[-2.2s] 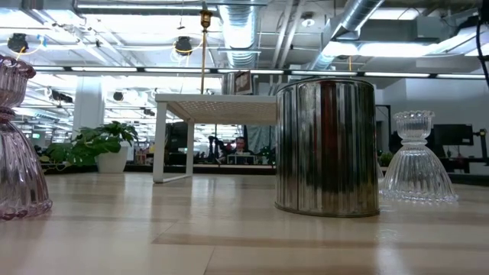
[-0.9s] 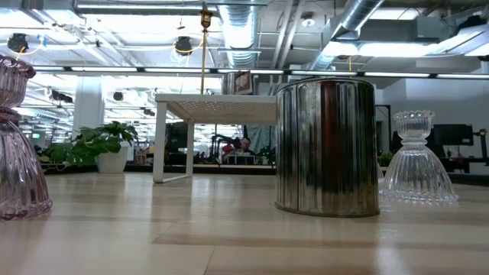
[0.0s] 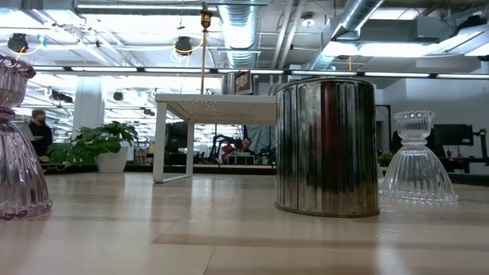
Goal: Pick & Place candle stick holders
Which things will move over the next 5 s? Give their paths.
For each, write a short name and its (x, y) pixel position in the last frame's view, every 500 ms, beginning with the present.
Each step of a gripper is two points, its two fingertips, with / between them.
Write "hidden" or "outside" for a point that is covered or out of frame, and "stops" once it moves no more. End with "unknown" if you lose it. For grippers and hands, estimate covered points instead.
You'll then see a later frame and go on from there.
brass candlestick: hidden (458, 32) (383, 24) (302, 16) (239, 11) (203, 15) (196, 14) (202, 14) (202, 14) (206, 22) (206, 28)
black robot gripper: outside (445, 20)/(458, 23) (376, 15)/(387, 17) (299, 8)/(308, 10) (237, 2)/(245, 4) (202, 11)/(209, 12) (194, 11)/(201, 12) (198, 10)/(206, 12) (198, 10)/(206, 12) (202, 25)/(209, 27) (201, 33)/(208, 35)

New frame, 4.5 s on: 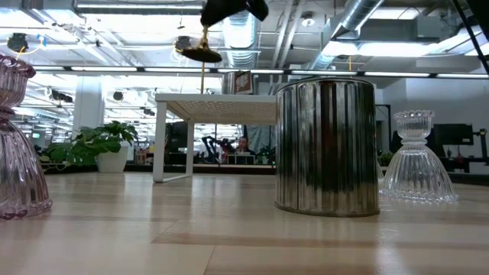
brass candlestick: (206, 21) (206, 27) (206, 34) (206, 40) (209, 44) (209, 49) (206, 52) (205, 53) stops
black robot gripper: (202, 24)/(209, 26) (201, 33)/(208, 34) (201, 41)/(208, 43) (201, 50)/(208, 51) (204, 55)/(211, 56) (206, 62)/(212, 63) (200, 62)/(208, 64) (193, 59)/(202, 63) (185, 56)/(196, 62) outside outside

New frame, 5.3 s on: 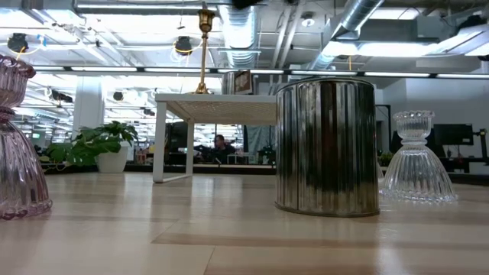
black robot gripper: outside (202, 61)/(206, 65) (199, 70)/(203, 73) (198, 72)/(202, 76) (197, 78)/(201, 82) (197, 84)/(201, 87) (217, 67)/(221, 70) (270, 15)/(274, 17) (323, 73)/(328, 73) (318, 105)/(321, 104) (315, 111)/(311, 109)

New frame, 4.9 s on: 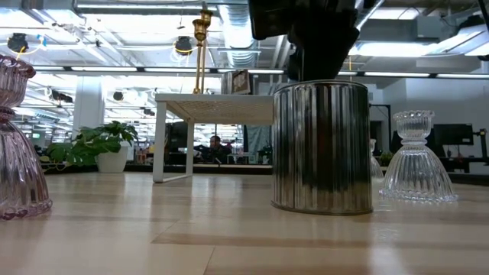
ribbed silver candle jar: (322, 147) (320, 148) (299, 82) (290, 27) (275, 74) (278, 85) (279, 86) (275, 84) (258, 78) (244, 73) (241, 73)
black robot gripper: (315, 111)/(310, 109) (316, 112)/(312, 110) (312, 58)/(307, 60) (296, 6)/(293, 9) (271, 28)/(307, 34) (282, 8)/(300, 5) (283, 52)/(293, 52) (286, 75)/(292, 76) (276, 69)/(281, 70) (267, 65)/(272, 67) (320, 75)/(324, 76)

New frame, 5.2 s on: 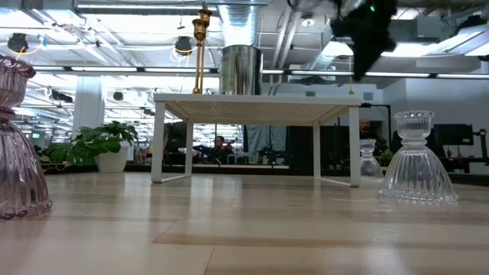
clear glass candlestick holder: (368, 161) (368, 161) (368, 161) (368, 161) (368, 161) (361, 130) (335, 101) (300, 88) (285, 91) (275, 94) (270, 94)
black robot gripper: (355, 80)/(359, 80) (362, 114)/(365, 113) (364, 135)/(369, 133) (364, 144)/(370, 143) (363, 149)/(368, 148) (357, 119)/(365, 118) (332, 91)/(343, 91) (298, 79)/(308, 82) (283, 83)/(292, 87) (273, 84)/(282, 89) (281, 56)/(291, 65)

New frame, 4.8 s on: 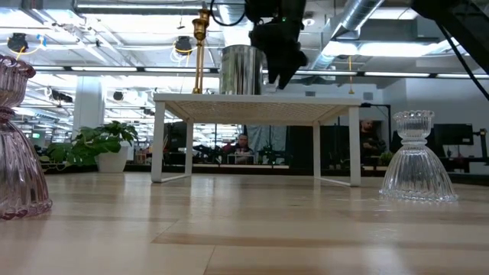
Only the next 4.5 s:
clear glass candlestick holder: (417, 158) (417, 158) (417, 158) (417, 158) (417, 158) (417, 158) (408, 146) (388, 90) (351, 64) (305, 73)
black robot gripper: (271, 83)/(280, 89) (296, 15)/(306, 28) (379, 54)/(380, 57) (421, 93)/(416, 91) (411, 122)/(405, 121) (420, 133)/(410, 131) (419, 123)/(405, 121) (398, 64)/(382, 64) (359, 39)/(350, 43) (312, 53)/(317, 64)

